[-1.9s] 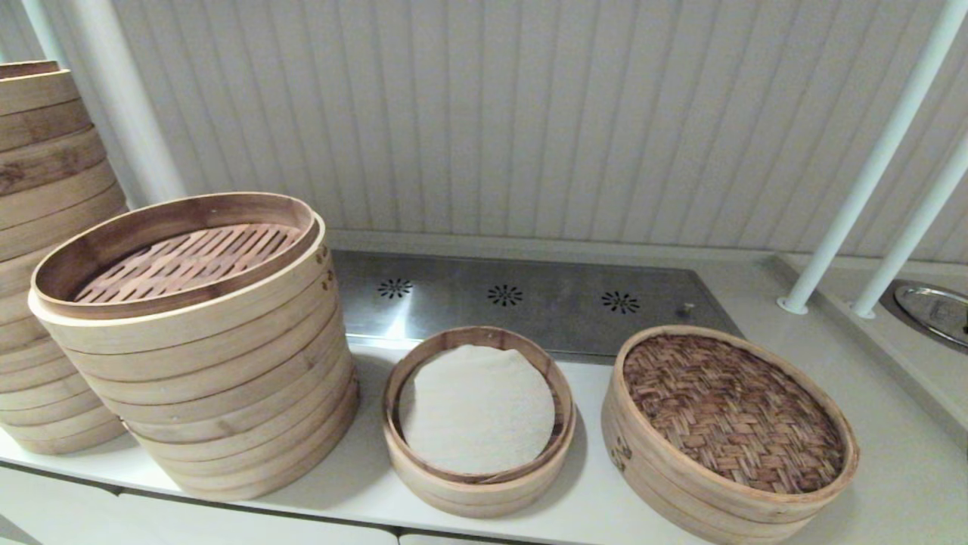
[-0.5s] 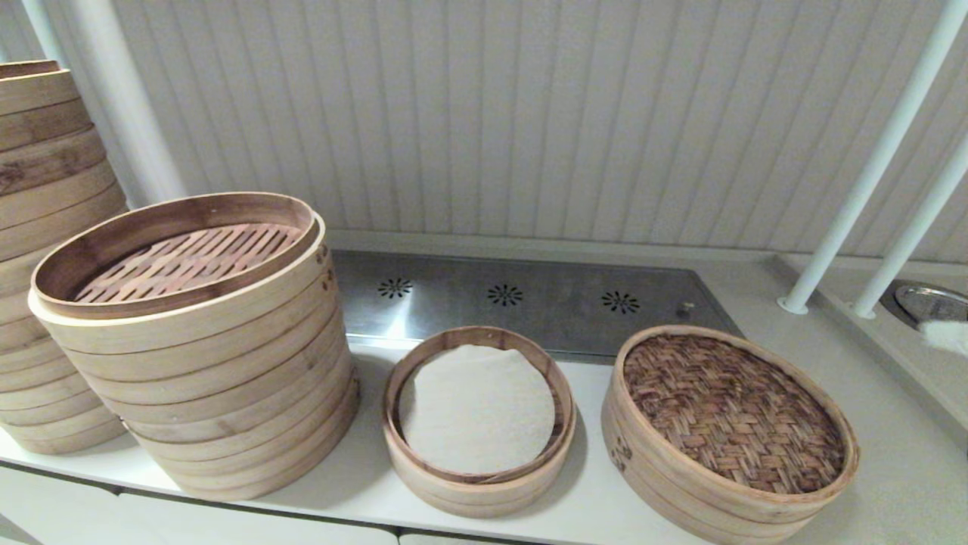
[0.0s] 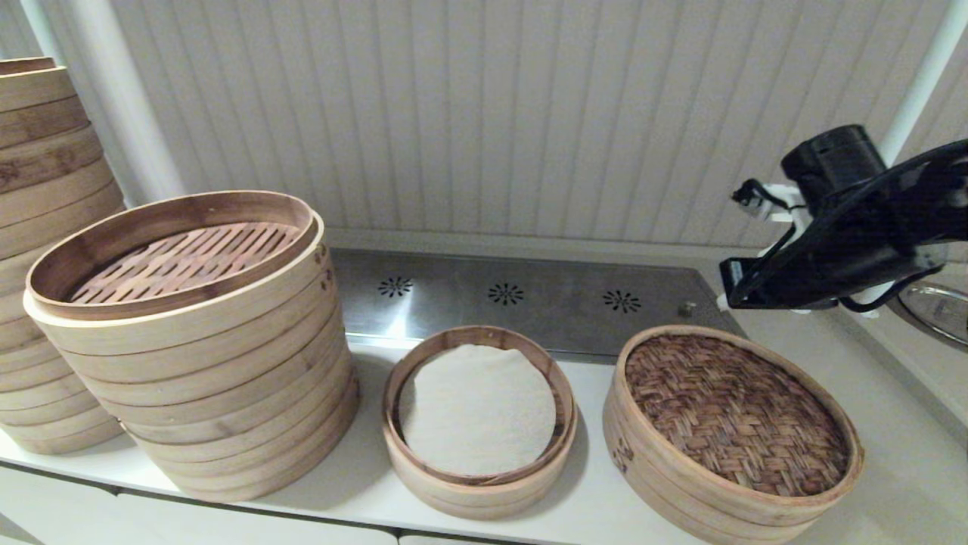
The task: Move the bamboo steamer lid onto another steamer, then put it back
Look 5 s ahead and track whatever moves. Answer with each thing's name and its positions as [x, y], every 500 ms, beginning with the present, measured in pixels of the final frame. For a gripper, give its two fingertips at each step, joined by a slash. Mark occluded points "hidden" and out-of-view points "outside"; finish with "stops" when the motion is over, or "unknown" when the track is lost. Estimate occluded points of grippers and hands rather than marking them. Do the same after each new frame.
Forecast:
robot's right gripper: [722, 306]/[725, 306] [697, 342]/[739, 342] [720, 372]/[789, 374] [708, 371]/[784, 372] [698, 379]/[775, 379] [707, 384]/[760, 384] [728, 392]/[732, 392] [730, 388]/[733, 388] [734, 374]/[737, 374] [727, 383]/[754, 384] [711, 390]/[772, 392]

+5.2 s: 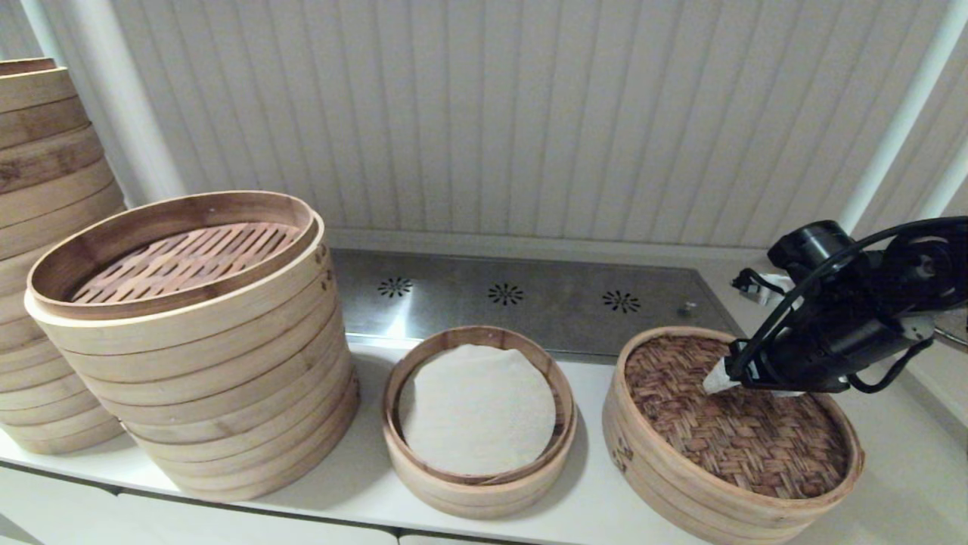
woven bamboo steamer lid: [735, 422] [735, 422] [735, 422] [735, 422] [736, 422] [739, 418] [743, 413] [747, 409] [738, 406] [715, 401] [694, 397]
robot's right gripper: [709, 392]/[775, 394] [703, 393]/[778, 396] [720, 398]/[757, 399] [729, 397]/[733, 397] [731, 392]/[735, 392] [734, 383]/[738, 383] [737, 375]/[741, 375] [739, 368]/[743, 368] [728, 364]/[732, 364] [707, 359]/[710, 359] [682, 352]/[685, 352]

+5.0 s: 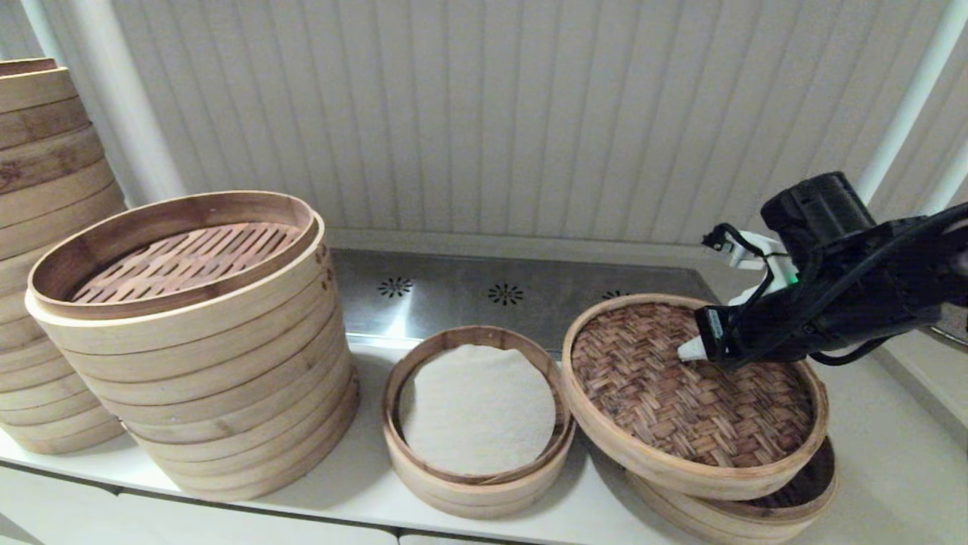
woven bamboo steamer lid: [694, 397] [652, 390] [607, 392] [561, 393] [533, 399] [511, 402] [496, 403] [483, 404] stops
robot's right gripper: [682, 352]/[685, 352] [638, 344]/[641, 343] [597, 350]/[601, 349] [552, 352]/[555, 351] [524, 356]/[527, 355] [505, 364]/[508, 363] [491, 360]/[494, 359] [479, 358]/[482, 357] stops

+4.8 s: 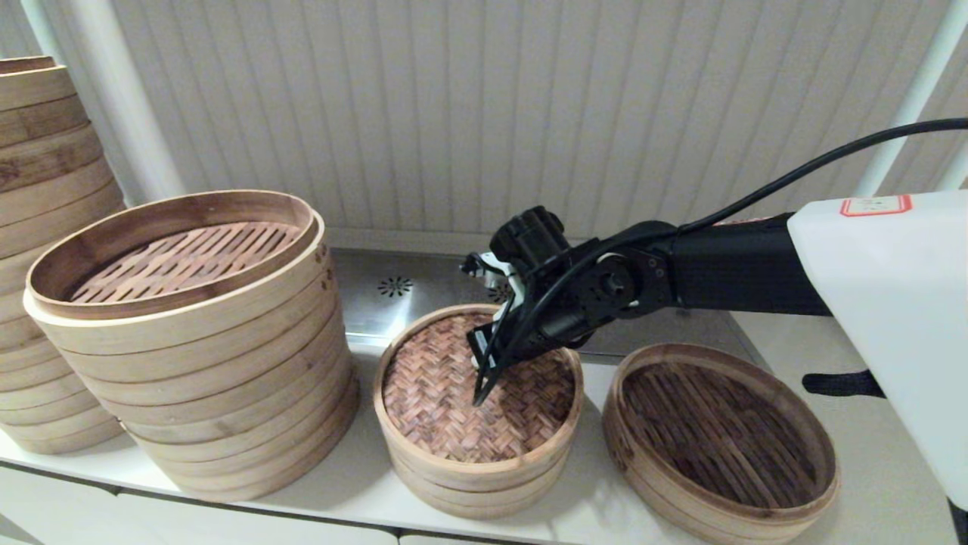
robot's right gripper: [477, 357]/[480, 356] [478, 362]/[480, 361] [469, 367]/[491, 359] [479, 320]/[527, 307] [587, 239]/[653, 233] [836, 210]/[840, 210] outside outside outside outside outside

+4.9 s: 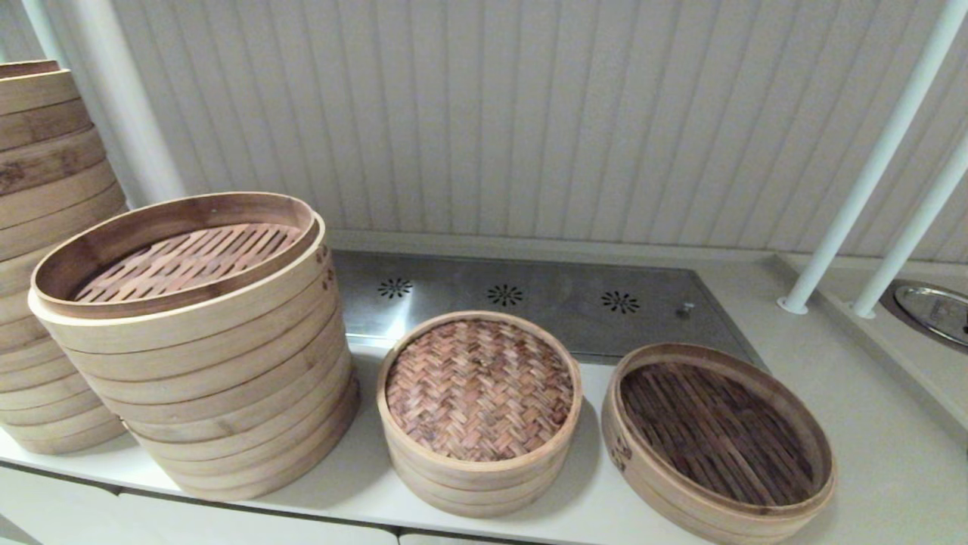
robot's right gripper: outside outside outside outside outside [744, 269]/[746, 269] [578, 314]/[581, 313] [545, 342]/[547, 341] [499, 352]/[526, 343] [471, 359]/[520, 343] [462, 364]/[516, 346]

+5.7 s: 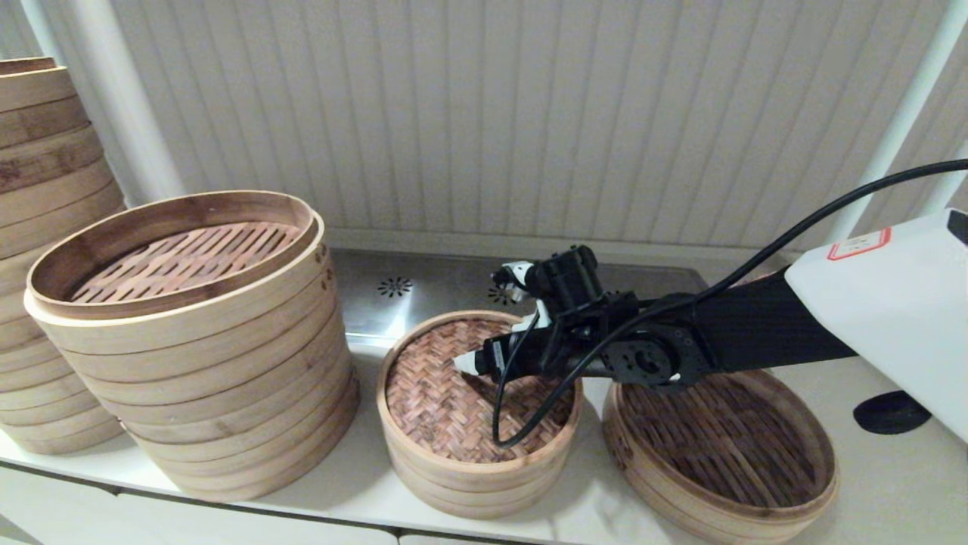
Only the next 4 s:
robot's right gripper: [458, 367]/[514, 349] [465, 373]/[520, 354] [470, 362]/[525, 340] [471, 359]/[526, 334] [481, 358]/[515, 342] [498, 351]/[500, 351] [497, 351]/[499, 351] [486, 346]/[488, 345] [481, 356]/[489, 352]

